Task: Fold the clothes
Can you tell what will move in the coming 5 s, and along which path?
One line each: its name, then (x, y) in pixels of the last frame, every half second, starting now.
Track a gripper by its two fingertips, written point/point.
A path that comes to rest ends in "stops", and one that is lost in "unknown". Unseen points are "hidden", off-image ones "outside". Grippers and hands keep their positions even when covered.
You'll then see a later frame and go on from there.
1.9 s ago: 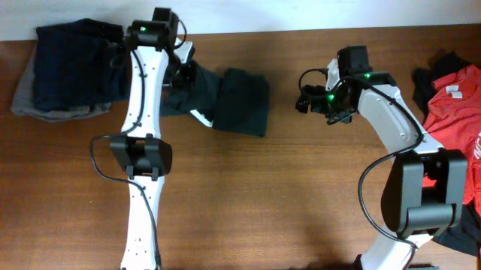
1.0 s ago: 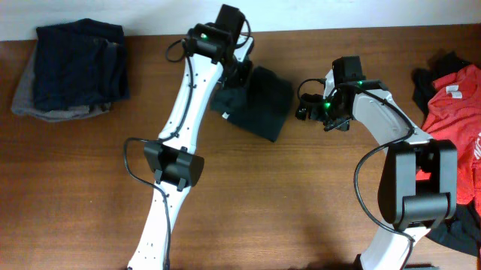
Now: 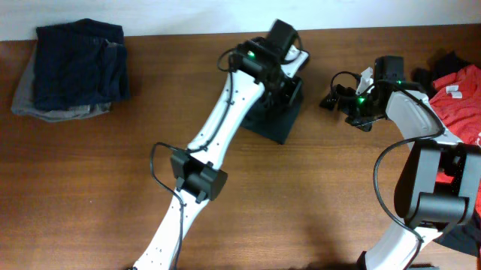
black garment with white lettering: (268, 105) (267, 104) (265, 103) (265, 103) (274, 105) (283, 107) (289, 112) (289, 112) (289, 112) (297, 113) (305, 115)
robot's left gripper: (289, 94)/(297, 97) (210, 47)/(232, 50) (94, 54)/(133, 43) (79, 59)/(117, 46) stops
robot's right gripper: (321, 104)/(345, 120) (311, 92)/(330, 108) (257, 95)/(280, 109) (265, 98)/(277, 104) (281, 100)/(282, 100) (307, 92)/(308, 93) (318, 122)/(326, 124) (312, 77)/(319, 79) (267, 90)/(270, 91) (285, 101)/(286, 103) (297, 89)/(300, 93)

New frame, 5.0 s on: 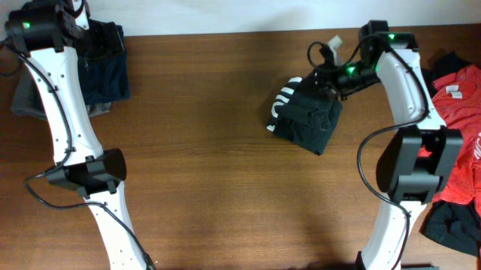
black garment with white lettering: (305, 115) (304, 116) (309, 119) (309, 119) (309, 119) (315, 121) (326, 124) (335, 127) (335, 127) (334, 126) (329, 124)
robot's left gripper: (80, 61)/(119, 48) (80, 61)/(119, 48) (81, 61)/(119, 48) (148, 65)/(177, 58) (257, 91)/(277, 93) (278, 109)/(298, 110) (290, 117)/(308, 117) (307, 126)/(325, 130) (307, 124)/(327, 130) (306, 123)/(326, 128) (304, 121)/(325, 126)
robot's right gripper: (297, 89)/(300, 93) (287, 139)/(292, 143) (296, 118)/(302, 123) (322, 85)/(344, 99) (368, 85)/(389, 105) (367, 91)/(389, 110) (367, 91)/(389, 110) (372, 94)/(397, 112) (380, 127)/(383, 128) (362, 137)/(362, 137) (353, 134)/(353, 134)

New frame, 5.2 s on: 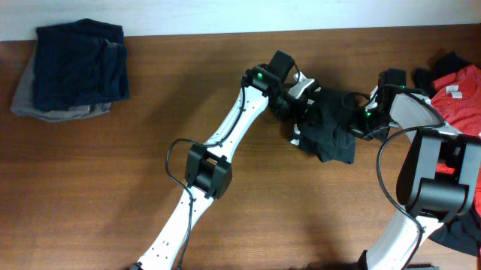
black garment with white lettering: (327, 124) (327, 123) (326, 124) (326, 125) (326, 124) (311, 115) (243, 73) (178, 56) (114, 45) (50, 34) (61, 48)
robot's left gripper: (305, 121)/(326, 124) (310, 122)/(319, 124) (314, 121)/(316, 122) (316, 125)/(333, 127) (326, 128)/(327, 128) (310, 115)/(313, 115) (234, 73)/(237, 73) (157, 45)/(161, 44) (91, 17)/(97, 16) (51, 43)/(56, 41) (60, 60)/(63, 55)
robot's right gripper: (352, 134)/(353, 134) (350, 133)/(351, 134) (349, 135)/(349, 135) (346, 134)/(348, 136) (345, 135)/(347, 136) (339, 125)/(356, 137) (347, 125)/(366, 141) (347, 125)/(366, 141) (347, 126)/(366, 142) (347, 127)/(367, 143) (347, 130)/(367, 146)

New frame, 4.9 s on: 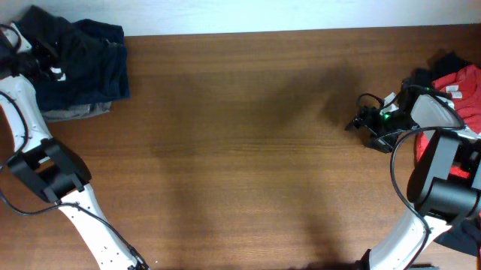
black garment with white lettering: (60, 46) (64, 56) (65, 62) (64, 63) stops
robot's left gripper: (58, 55)/(61, 50) (65, 68)/(67, 62) (69, 81)/(72, 65) (54, 71)/(59, 49) (29, 28)/(30, 26) (33, 41)/(33, 40) (47, 57)/(50, 55) (30, 26)/(34, 24) (79, 67)/(81, 65) (54, 38)/(59, 35) (49, 57)/(62, 50)

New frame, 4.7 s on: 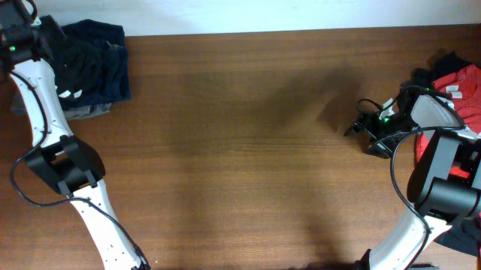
robot's left gripper: (43, 35)/(51, 30) (50, 66)/(66, 57) (28, 38)/(59, 21) (11, 8)/outside (16, 15)/outside stops
robot's right gripper: (345, 135)/(366, 152) (346, 136)/(365, 153) (359, 121)/(379, 138) (385, 145)/(414, 164) (393, 194)/(439, 215) (392, 198)/(438, 218) (396, 189)/(442, 210) (368, 166)/(411, 170) (351, 156)/(390, 155) (350, 156)/(388, 157) (346, 161)/(383, 164)

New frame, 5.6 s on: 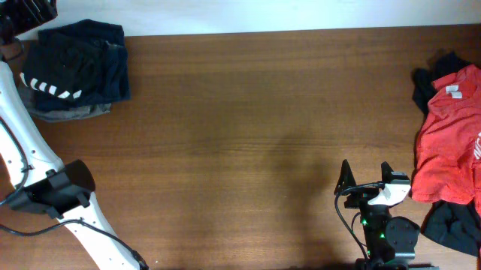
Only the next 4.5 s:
robot's left gripper: (16, 15)/outside (16, 15)/outside (29, 18)/(65, 1) (76, 35)/(121, 30) (103, 113)/(146, 114) (106, 156)/(151, 155) (111, 163)/(155, 162) (111, 166)/(156, 165) (120, 172)/(162, 172) (120, 172)/(162, 172)

